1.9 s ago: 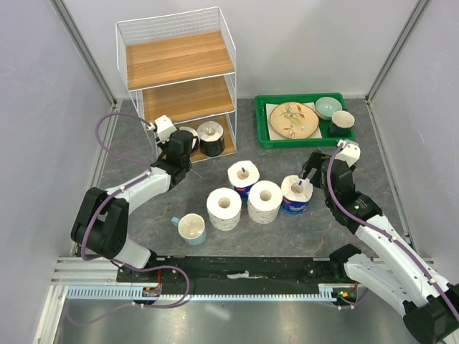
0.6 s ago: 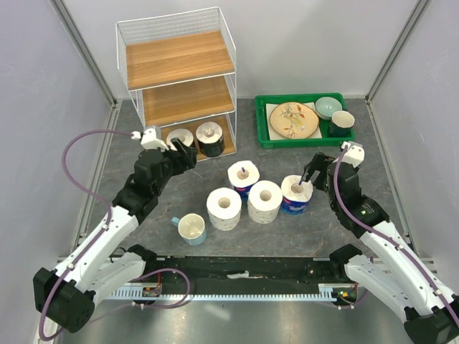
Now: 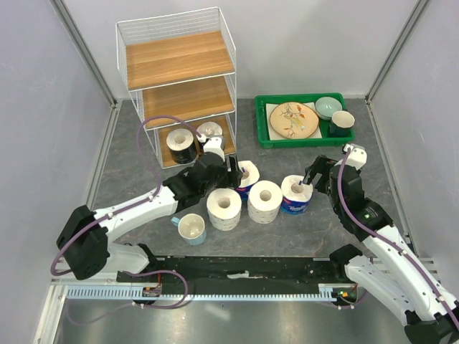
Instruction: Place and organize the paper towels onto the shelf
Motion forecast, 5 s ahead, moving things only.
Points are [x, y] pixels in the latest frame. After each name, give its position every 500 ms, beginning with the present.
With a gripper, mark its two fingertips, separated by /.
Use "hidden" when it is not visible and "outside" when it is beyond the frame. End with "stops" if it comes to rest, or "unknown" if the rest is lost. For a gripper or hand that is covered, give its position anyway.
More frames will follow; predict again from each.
blue-wrapped paper roll: [244, 180] [244, 180] [244, 180] [237, 158] [212, 115] [209, 100] [210, 94] [211, 92] [209, 92] [206, 92] [205, 91]
robot's left gripper: [223, 172]/[241, 173] [225, 173]/[243, 174] [230, 172]/[240, 173] [223, 154]/[231, 154] [191, 113]/[200, 112] [194, 101]/[203, 99] [191, 90]/[199, 88] [194, 86]/[203, 85] [190, 86]/[203, 84] [179, 88]/[199, 84] [174, 87]/[195, 83]

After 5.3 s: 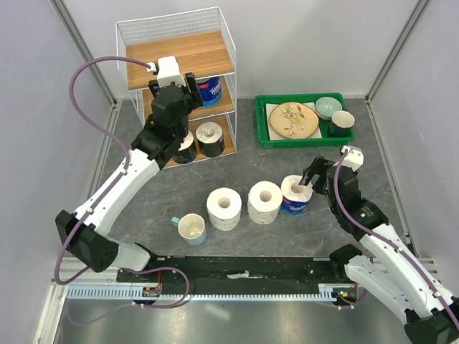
blue-wrapped paper roll: [296, 194] [296, 194] [296, 194] [296, 194] [296, 194] [289, 190] [253, 168] [218, 147] [186, 130] [171, 116] [170, 104]
robot's left gripper: [172, 89]/[193, 85] [203, 134]/[222, 135] [266, 174]/[281, 182] [286, 175]/[301, 184] [280, 179]/[294, 188] [287, 180]/[294, 185] [290, 176]/[295, 179] [237, 126]/[244, 127] [163, 134]/[170, 131] [155, 118]/[162, 114] [151, 104]/[157, 99]
robot's right gripper: [305, 170]/[328, 177] [316, 166]/[338, 177] [349, 162]/[370, 179] [349, 164]/[371, 181] [348, 166]/[369, 183] [347, 166]/[369, 183] [339, 168]/[363, 182] [344, 154]/[369, 169] [339, 155]/[365, 169] [341, 158]/[367, 171] [341, 158]/[367, 172]

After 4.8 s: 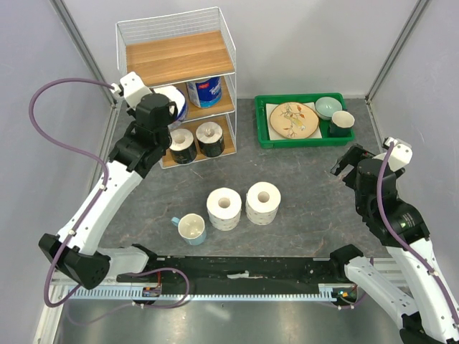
white wire shelf with wooden tiers: [181, 87] [181, 87] [181, 87] [181, 87] [181, 87] [181, 87] [181, 87] [181, 87] [181, 87] [181, 87] [191, 92]
black-wrapped paper roll: [211, 139] [211, 139] [211, 139] [211, 139] [211, 139] [211, 139] [211, 139] [211, 139] [211, 139] [211, 139] [218, 145]
blue-wrapped paper roll: [204, 90] [204, 90] [204, 90] [204, 90] [204, 90] [204, 90] [204, 90] [204, 90] [204, 90] [204, 90] [214, 96]
robot's left gripper: [152, 108]/[159, 104] [154, 100]/[160, 96] [152, 99]/[162, 91] [154, 100]/[168, 90] [142, 105]/[158, 95] [165, 143]/[182, 137] [159, 156]/[176, 150] [154, 151]/[172, 143] [151, 147]/[167, 138] [151, 143]/[154, 141] [152, 142]/[154, 142]
robot's right gripper: [341, 158]/[367, 172] [342, 159]/[368, 173] [341, 160]/[367, 173] [341, 160]/[368, 173] [340, 161]/[367, 173] [305, 164]/[330, 169] [263, 148]/[283, 148] [231, 139]/[249, 134] [229, 124]/[241, 121] [230, 118]/[235, 116] [233, 118]/[233, 117]

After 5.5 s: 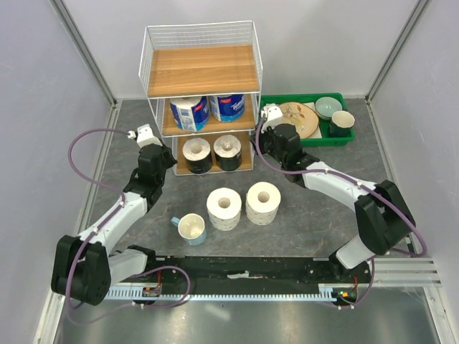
white wire shelf with wooden tiers: [204, 97] [208, 104] [212, 111] stops
black-wrapped paper roll: [197, 156] [201, 163] [204, 171] stops
black-wrapped paper roll: [227, 153] [231, 160] [235, 168] stops
blue-wrapped paper roll: [227, 104] [231, 112] [235, 120] stops
blue-wrapped paper roll: [189, 112] [193, 121] [196, 129] stops
white patterned paper towel roll: [263, 203] [263, 203] [263, 203] [263, 203] [261, 202] [259, 203] [258, 203] [258, 204] [262, 192] [252, 144] [235, 99]
robot's left gripper: [166, 149]/[168, 149] [171, 165]/[174, 165] [163, 172]/[173, 168] [154, 176]/[169, 168] [153, 178]/[169, 171] stops
robot's right gripper: [252, 136]/[252, 136] [260, 152]/[261, 152] [268, 150]/[280, 148] [274, 175]/[289, 174] [268, 191]/[282, 191] [265, 192]/[281, 191] [263, 193]/[279, 192] [265, 197]/[272, 196] [273, 189]/[278, 188] [269, 136]/[275, 135] [250, 90]/[255, 88]

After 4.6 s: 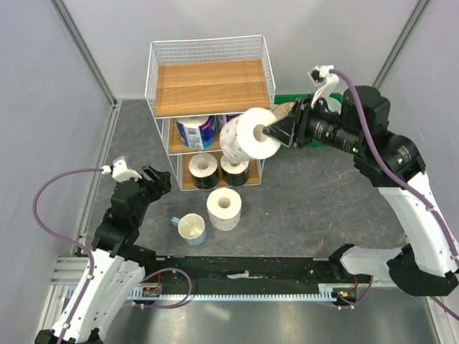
white patterned paper towel roll: [250, 135] [232, 92] [238, 71] [244, 71] [246, 72] [243, 70] [237, 66] [231, 62] stops
robot's left gripper: [152, 181]/[168, 173] [152, 181]/[167, 173] [151, 181]/[167, 174] [151, 182]/[167, 174] [151, 182]/[166, 174] [151, 182]/[166, 174] [151, 182]/[166, 174] [150, 184]/[166, 175] [151, 184]/[166, 176] [170, 182]/[186, 177] [177, 194]/[193, 191]
robot's right gripper: [267, 128]/[272, 126] [248, 86]/[254, 85] [256, 66]/[263, 65] [262, 69]/[269, 68] [263, 69]/[271, 68] [261, 65]/[275, 63] [251, 60]/[268, 58] [252, 54]/[274, 50] [262, 101]/[280, 95] [281, 180]/[297, 178] [283, 182]/[301, 182]

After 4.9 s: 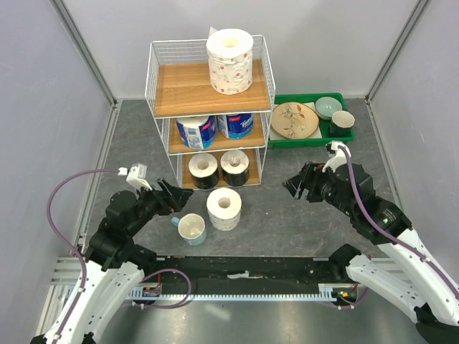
white patterned paper towel roll: [224, 209] [224, 209] [224, 209] [224, 209] [224, 209] [224, 209] [222, 211] [228, 193] [214, 146] [189, 90] [178, 59]
robot's left gripper: [177, 192]/[192, 190] [194, 193]/[211, 195] [204, 203]/[227, 206] [196, 194]/[218, 193] [207, 199]/[226, 201] [205, 203]/[224, 205] [207, 201]/[220, 202] [211, 186]/[220, 187] [191, 136]/[201, 137] [165, 79]/[179, 79] [150, 52]/[166, 51]
robot's right gripper: [284, 182]/[301, 182] [283, 185]/[300, 185] [285, 186]/[303, 186] [286, 187]/[303, 187] [286, 187]/[304, 188] [286, 187]/[304, 188] [286, 188]/[304, 189] stops

